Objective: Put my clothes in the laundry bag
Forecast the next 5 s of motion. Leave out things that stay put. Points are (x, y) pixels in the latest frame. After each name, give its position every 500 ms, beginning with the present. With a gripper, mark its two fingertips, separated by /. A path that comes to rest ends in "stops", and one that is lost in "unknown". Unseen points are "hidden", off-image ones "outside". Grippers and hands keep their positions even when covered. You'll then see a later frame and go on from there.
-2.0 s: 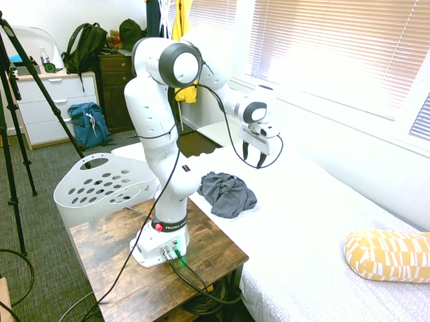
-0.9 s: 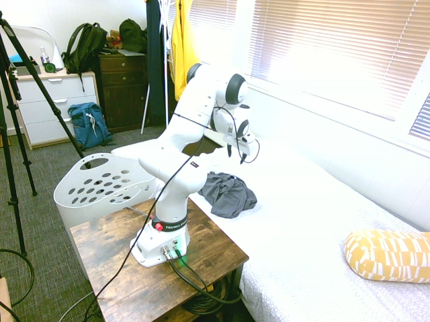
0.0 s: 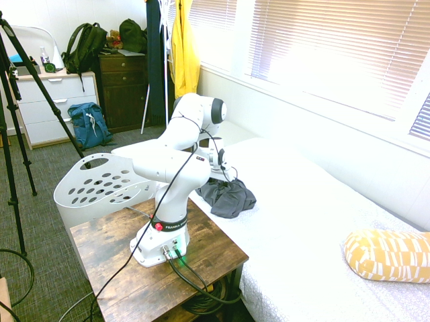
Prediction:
gray garment: (226, 195) (227, 195) (227, 195) (228, 193) (225, 179) (203, 166) (164, 165) (126, 165) (110, 179) (117, 199) (124, 203)
robot gripper: (208, 188)/(222, 193) (210, 187)/(222, 192) (216, 186)/(222, 190) (221, 179)/(225, 181) (221, 150)/(225, 152) (199, 129)/(203, 131) (159, 130)/(163, 131) (118, 132)/(122, 132) (97, 135)/(104, 136) (106, 136)/(119, 137) (133, 135)/(148, 137)

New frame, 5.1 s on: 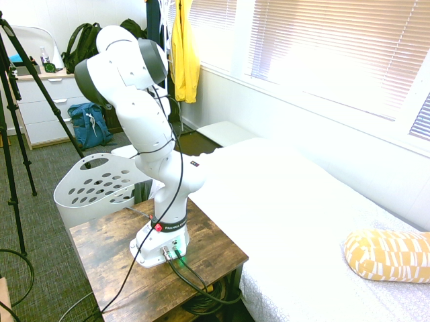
gray garment: (126, 205) (126, 205) (126, 205) (126, 205) (126, 205) (126, 205) (125, 205) (125, 205) (125, 203) (125, 194) (124, 187)
robot gripper: (140, 134)/(155, 137) (170, 149)/(185, 151) (159, 153)/(174, 156) (144, 162)/(161, 166) (132, 171)/(149, 175) (135, 179)/(150, 182) (137, 181)/(148, 184) (139, 184)/(145, 185) (141, 181)/(144, 182) (136, 160)/(139, 161) (122, 139)/(126, 141)

